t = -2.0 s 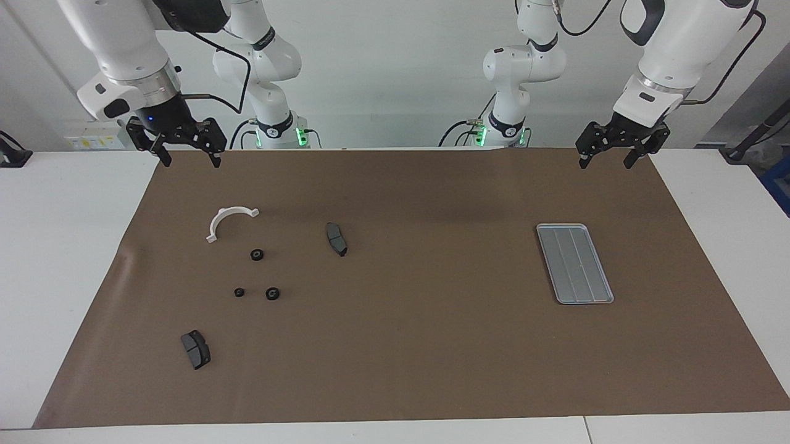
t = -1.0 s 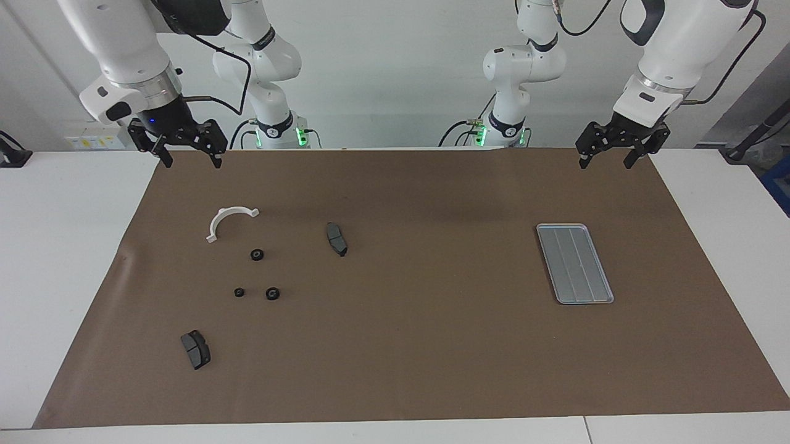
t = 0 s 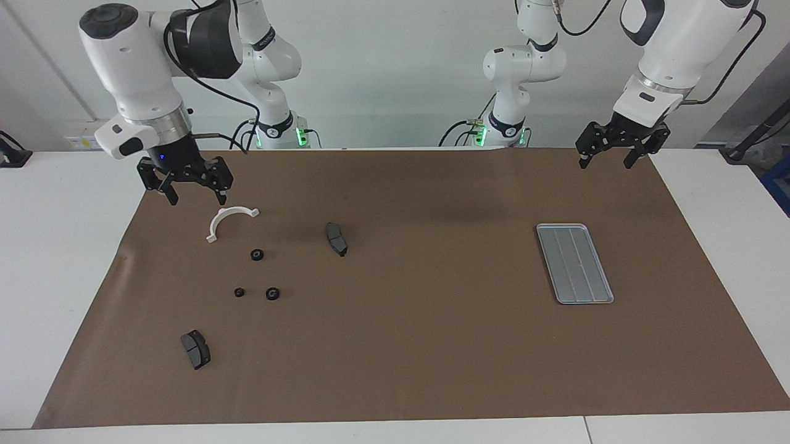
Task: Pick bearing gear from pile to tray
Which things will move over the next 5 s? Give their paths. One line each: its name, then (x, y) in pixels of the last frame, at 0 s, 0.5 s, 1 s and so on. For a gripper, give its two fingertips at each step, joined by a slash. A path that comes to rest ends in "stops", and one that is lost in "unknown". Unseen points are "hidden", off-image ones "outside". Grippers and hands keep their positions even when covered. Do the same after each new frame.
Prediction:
small black bearing gear: (239, 292) (239, 292) (239, 292) (239, 292) (239, 292) (239, 292) (239, 292) (239, 292) (232, 291) (266, 266) (349, 254)
robot's right gripper: (176, 200)/(221, 200) (187, 253)/(230, 250) (205, 288)/(244, 284) (216, 294)/(253, 291) (221, 295)/(251, 293) (226, 293)/(250, 291) (229, 291)/(248, 290) (234, 291)/(243, 290) (229, 289)/(238, 288) (268, 261)/(277, 261) (345, 252)/(354, 252)

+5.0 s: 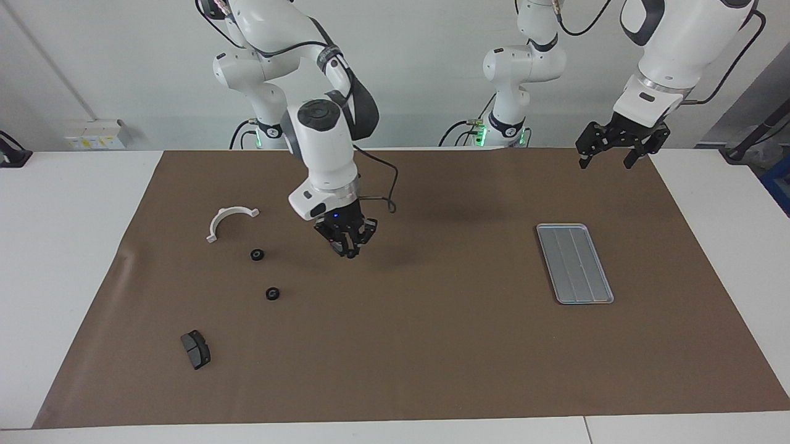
small black bearing gear: (351, 254) (403, 254) (424, 255) (422, 261) stops
robot's right gripper: (347, 252)/(356, 252) (408, 252)/(416, 253) (419, 253)/(427, 255) (407, 250)/(436, 254) (370, 256)/(404, 262) (276, 265)/(315, 267) (232, 269)/(270, 262) (236, 264)/(271, 253) (233, 259)/(266, 248) (237, 259)/(269, 249) (241, 258)/(268, 249)

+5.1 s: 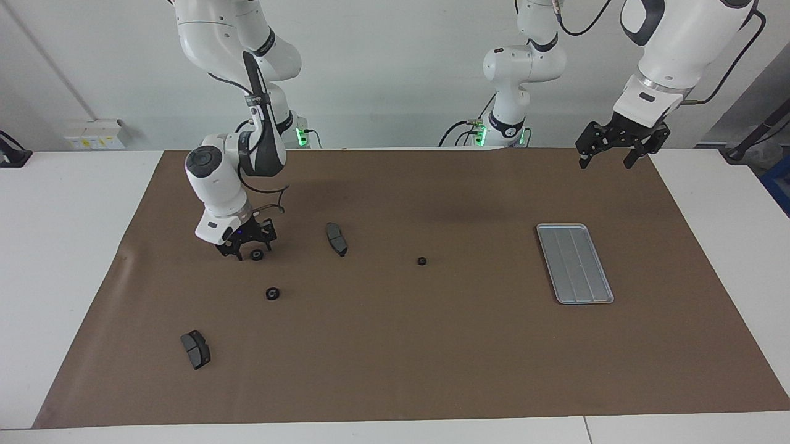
black bearing gear: (257, 254) (257, 254) (257, 254) (256, 255) (250, 257) (259, 254) (283, 248) (304, 246) (320, 245) stops
robot's left gripper: (587, 164)/(629, 163) (587, 164)/(629, 163) (586, 164)/(628, 163) (551, 170)/(593, 170) (475, 196)/(513, 193) (440, 235)/(475, 230) (421, 260)/(455, 253) (414, 268)/(446, 262) stops
robot's right gripper: (241, 258)/(268, 249) (244, 258)/(267, 250) (250, 256)/(262, 253) (251, 256)/(263, 253) (243, 257)/(256, 255) (239, 255)/(253, 253) (274, 248)/(288, 247) (304, 245)/(318, 245) (314, 245)/(328, 245) stops

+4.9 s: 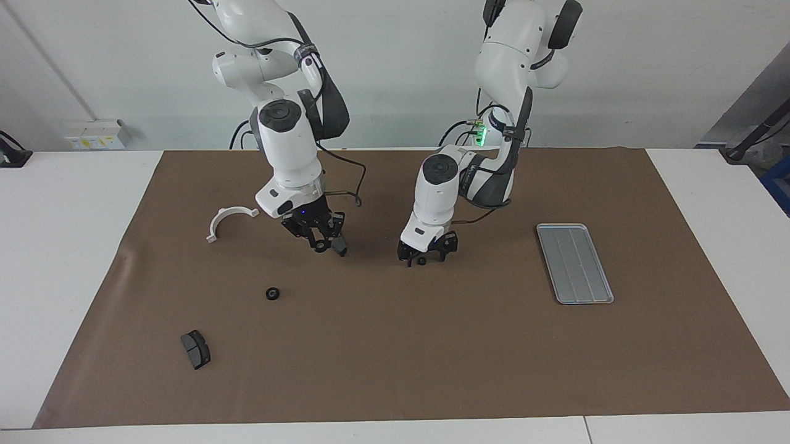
small black bearing gear: (422, 261) (422, 261) (427, 264) (463, 267) (529, 269) (567, 264) stops
black bearing gear: (320, 245) (320, 245) (320, 245) (339, 246) (384, 248) (404, 250) stops
robot's left gripper: (411, 266)/(441, 260) (417, 266)/(435, 263) (422, 266)/(430, 265) (460, 277)/(468, 276) (532, 272)/(540, 272) (570, 266)/(579, 267) (570, 264)/(583, 266) (546, 263)/(571, 267) (465, 263)/(489, 259) (416, 258)/(439, 253) (404, 261)/(426, 256)
robot's right gripper: (314, 246)/(327, 246) (314, 246)/(328, 246) (314, 246)/(328, 246) (318, 248)/(332, 248) (381, 247)/(393, 248) (402, 250)/(414, 250) (391, 249)/(422, 251) (338, 257)/(373, 259) (272, 274)/(310, 272) (257, 287)/(293, 282) (257, 288)/(292, 284)

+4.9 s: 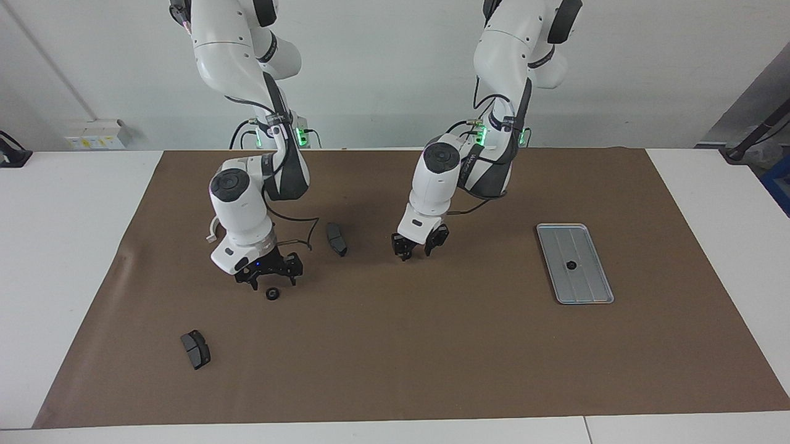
black bearing gear: (405, 253) (405, 253) (405, 253) (405, 253) (405, 253) (405, 253) (443, 265) (550, 259) (589, 256) (594, 266) (594, 266)
black bearing gear: (273, 294) (273, 294) (273, 294) (273, 294) (273, 294) (273, 294) (272, 295) (291, 285) (341, 267) (394, 249) (403, 252)
robot's left gripper: (404, 260)/(426, 255) (398, 257)/(420, 253) (396, 255)/(416, 251) (397, 257)/(415, 253) (401, 259)/(412, 256) (402, 259)/(413, 256) (439, 269)/(451, 265) (550, 260)/(563, 260) (589, 253)/(603, 256) (581, 248)/(613, 255) (532, 255)/(562, 256)
robot's right gripper: (257, 288)/(292, 284) (254, 289)/(288, 284) (258, 290)/(285, 286) (260, 290)/(283, 287) (260, 292)/(283, 289) (265, 292)/(278, 291) (265, 293)/(278, 291) (287, 282)/(299, 283) (337, 263)/(349, 263) (392, 247)/(404, 245) (396, 253)/(407, 252)

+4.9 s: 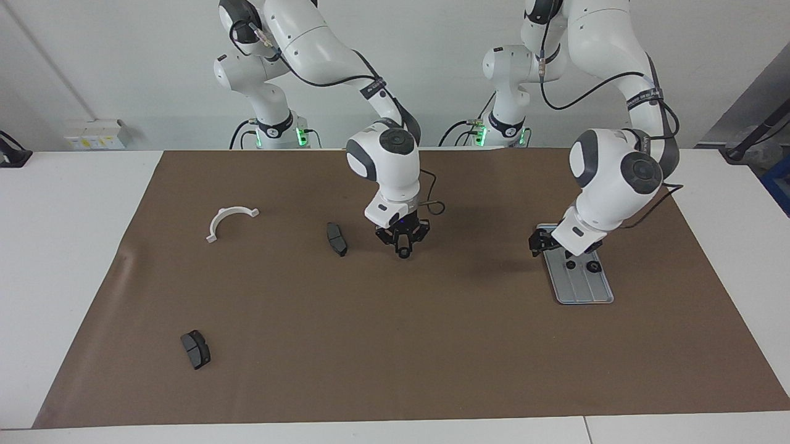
robot's left gripper: (537, 254)/(568, 256) (507, 265)/(537, 262) (466, 267)/(493, 263) (420, 264)/(445, 259) (401, 258)/(426, 253) (399, 257)/(424, 251) (412, 261)/(438, 253) (413, 262)/(439, 253) (409, 265)/(434, 257) (395, 263)/(420, 255) (389, 267)/(414, 259)
robot's right gripper: (397, 252)/(409, 251) (387, 253)/(412, 251) (337, 258)/(374, 259) (283, 252)/(323, 256) (232, 223)/(275, 228) (184, 182)/(229, 186) (157, 155)/(202, 159) stops

